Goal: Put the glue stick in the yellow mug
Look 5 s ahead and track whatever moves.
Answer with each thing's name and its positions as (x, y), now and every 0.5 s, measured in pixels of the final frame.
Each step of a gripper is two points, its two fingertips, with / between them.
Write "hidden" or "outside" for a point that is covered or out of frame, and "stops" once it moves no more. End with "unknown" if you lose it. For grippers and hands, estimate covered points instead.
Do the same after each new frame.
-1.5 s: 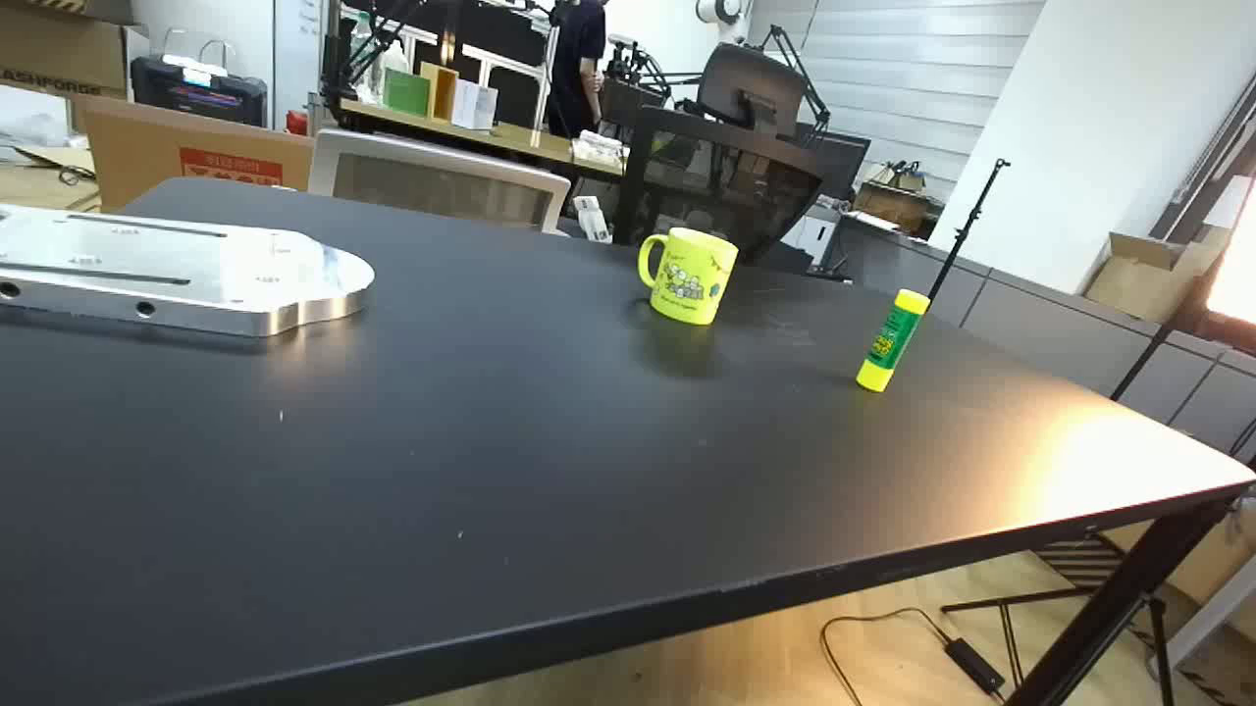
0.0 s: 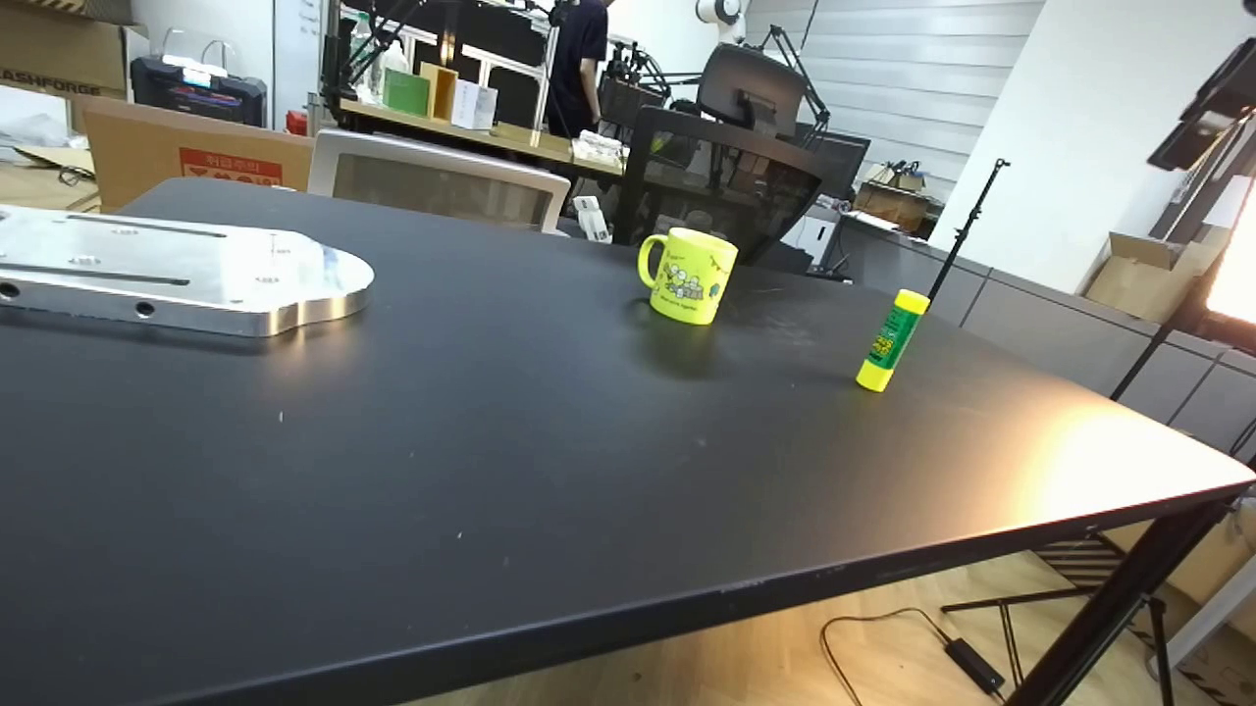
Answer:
green and yellow glue stick: (893, 341) (893, 341) (893, 341) (893, 341) (893, 341) (893, 341) (893, 341) (893, 341) (893, 341) (902, 318) (918, 278)
gripper: (1161, 165)/(1179, 162) (1088, 192)/(1099, 198) (1081, 182)/(1089, 188) (1017, 178)/(1017, 184) (955, 245)/(954, 261) (946, 240)/(941, 253) (929, 273)/(924, 287) (903, 297)/(899, 309) (904, 319)/(901, 333) (900, 331)/(898, 339) (892, 284)/(890, 289)

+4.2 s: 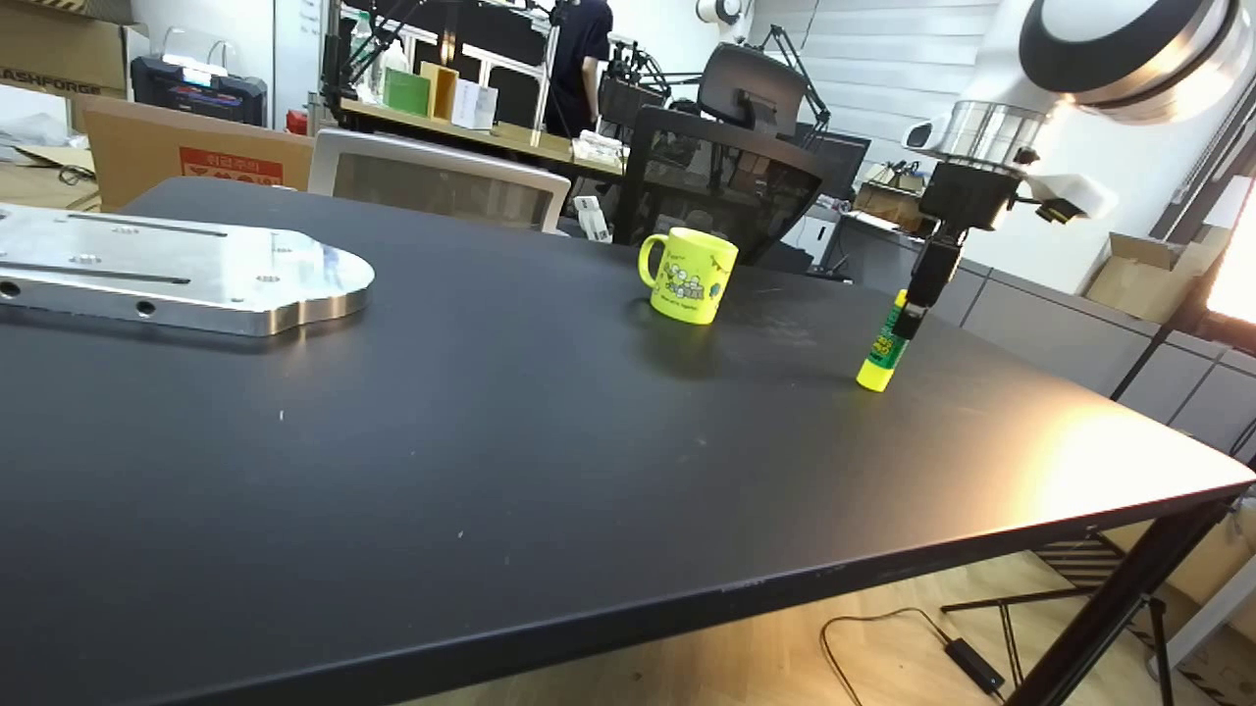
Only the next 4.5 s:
green and yellow glue stick: (893, 341) (908, 302) (924, 262) (937, 225) (928, 225) (853, 177) (758, 166) (737, 208) (730, 237) (702, 263)
gripper: (902, 326)/(900, 338) (894, 325)/(893, 330) (911, 242)/(910, 246) (947, 218)/(948, 221) (939, 220)/(940, 224) (868, 133)/(865, 136) (759, 147)/(756, 149) (740, 202)/(738, 203) (736, 230)/(734, 231) (742, 189)/(738, 187)

